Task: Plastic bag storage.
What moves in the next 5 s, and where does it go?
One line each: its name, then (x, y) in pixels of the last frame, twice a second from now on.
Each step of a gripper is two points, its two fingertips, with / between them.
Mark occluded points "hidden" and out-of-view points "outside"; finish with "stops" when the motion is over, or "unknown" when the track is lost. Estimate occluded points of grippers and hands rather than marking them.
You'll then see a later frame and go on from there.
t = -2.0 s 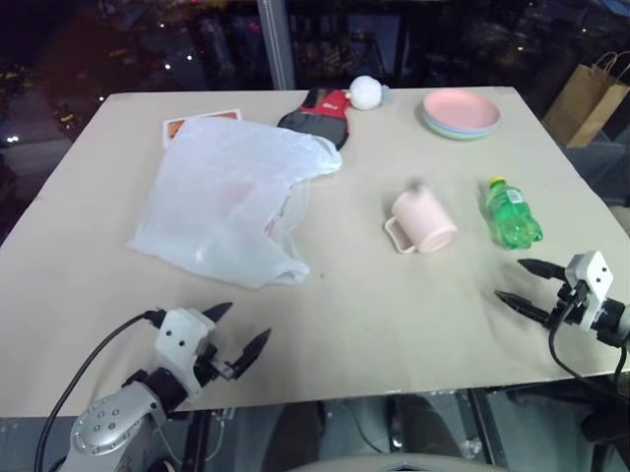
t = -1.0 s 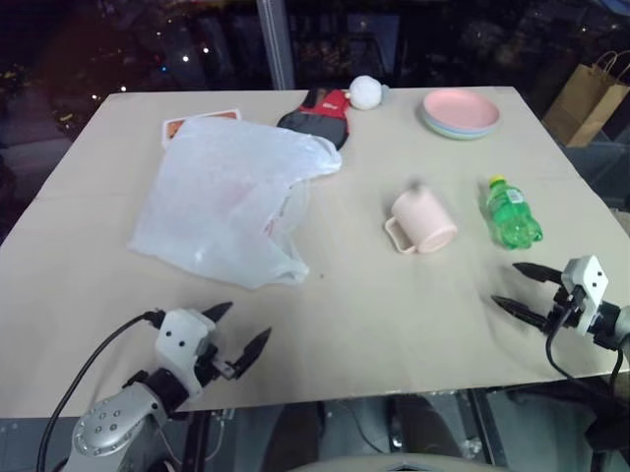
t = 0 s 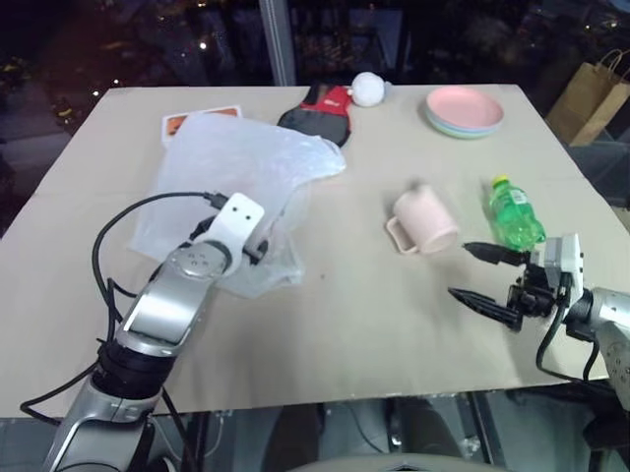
white plastic bag: (232, 198) (234, 193) (237, 187) (236, 183) (236, 186) (232, 186) (230, 186) (230, 186) (230, 184) (250, 136) (266, 163)
pink mug: (422, 220) (422, 220) (422, 220) (422, 220) (421, 218) (445, 203) (444, 202) (420, 199) (351, 175) (286, 200) (298, 146)
left gripper: (239, 212)/(274, 229) (241, 196)/(264, 207) (238, 175)/(250, 182) (236, 172)/(241, 176) (243, 183)/(247, 188) (230, 183)/(235, 187) (227, 181)/(232, 185) (228, 181)/(233, 185) (233, 179)/(238, 183) (294, 170)/(298, 174) (254, 151)/(257, 155)
right gripper: (463, 245)/(448, 288) (459, 237)/(443, 279) (460, 228)/(441, 268) (460, 216)/(434, 252) (411, 230)/(386, 269) (420, 209)/(384, 250) (425, 204)/(393, 238) (412, 200)/(389, 222) (353, 192)/(334, 212) (273, 214)/(261, 240) (301, 175)/(292, 191)

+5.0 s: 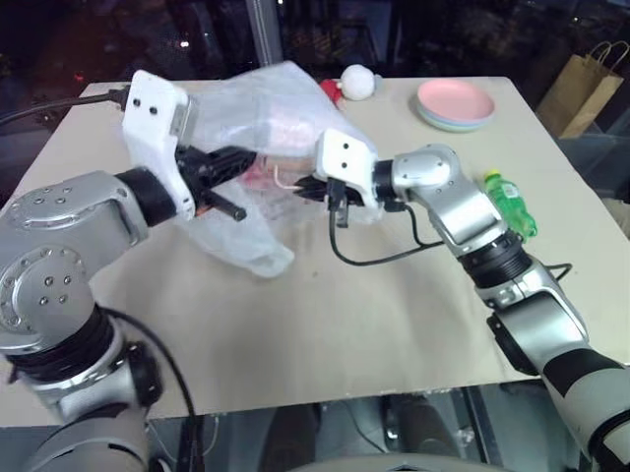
white plastic bag: (266, 163) (273, 180) (277, 182) (280, 175) (282, 174) (282, 173) (295, 175) (289, 179) (284, 185) stops
pink mug: (298, 146) (297, 198) (300, 221) (304, 223) (304, 222) (305, 222) (310, 222) (310, 223) (315, 230) stops
green soda bottle: (507, 206) (510, 209) (513, 211) (519, 212) (527, 211) (461, 149) (342, 220) (287, 174) (268, 165) (258, 162) (262, 162)
left gripper: (254, 151)/(257, 155) (243, 136)/(246, 140) (233, 121)/(237, 125) (241, 116)/(246, 120) (247, 111)/(252, 115) (250, 112)/(255, 116) (283, 126)/(286, 130) (296, 150)/(299, 154) (286, 165)/(289, 168) (286, 171)/(289, 175) (294, 171)/(296, 175)
right gripper: (301, 175)/(292, 191) (296, 171)/(290, 213) (368, 143)/(354, 193) (508, 176)/(491, 206) (520, 201)/(510, 233) (475, 160)/(445, 194) (358, 225)/(339, 259) (292, 167)/(285, 184) (344, 181)/(319, 204) (388, 189)/(356, 213) (392, 231)/(369, 266)

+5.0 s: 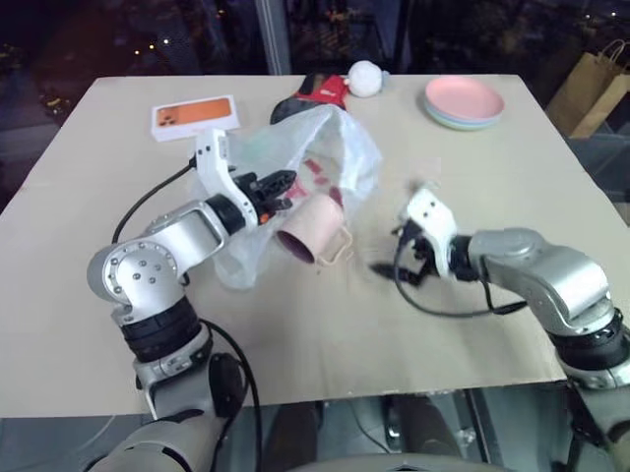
white plastic bag: (281, 182) (285, 184) (285, 187) (285, 187) (284, 187) (281, 189) (281, 191) (276, 191) (276, 191) (300, 170) (325, 148)
pink mug: (312, 228) (305, 216) (296, 205) (296, 205) (296, 205) (292, 205) (290, 205) (287, 205) (287, 205) (309, 200) (331, 196)
green soda bottle: (262, 162) (265, 162) (265, 162) (265, 162) (264, 162) (260, 163) (258, 163) (255, 163) (255, 163) (284, 187) (314, 212)
left gripper: (294, 171)/(296, 175) (305, 172)/(307, 176) (299, 175)/(301, 178) (302, 177)/(304, 180) (295, 184)/(300, 189) (266, 222)/(290, 232) (232, 276)/(271, 286) (216, 258)/(259, 264) (247, 265)/(253, 266) (229, 163)/(235, 165) (210, 61)/(217, 64)
right gripper: (392, 231)/(369, 266) (298, 200)/(278, 236) (353, 191)/(326, 229) (387, 184)/(355, 202) (372, 186)/(354, 191) (372, 185)/(362, 188) (370, 185)/(364, 188) (370, 185)/(364, 188) (371, 184)/(365, 187) (416, 114)/(410, 118) (461, 45)/(455, 48)

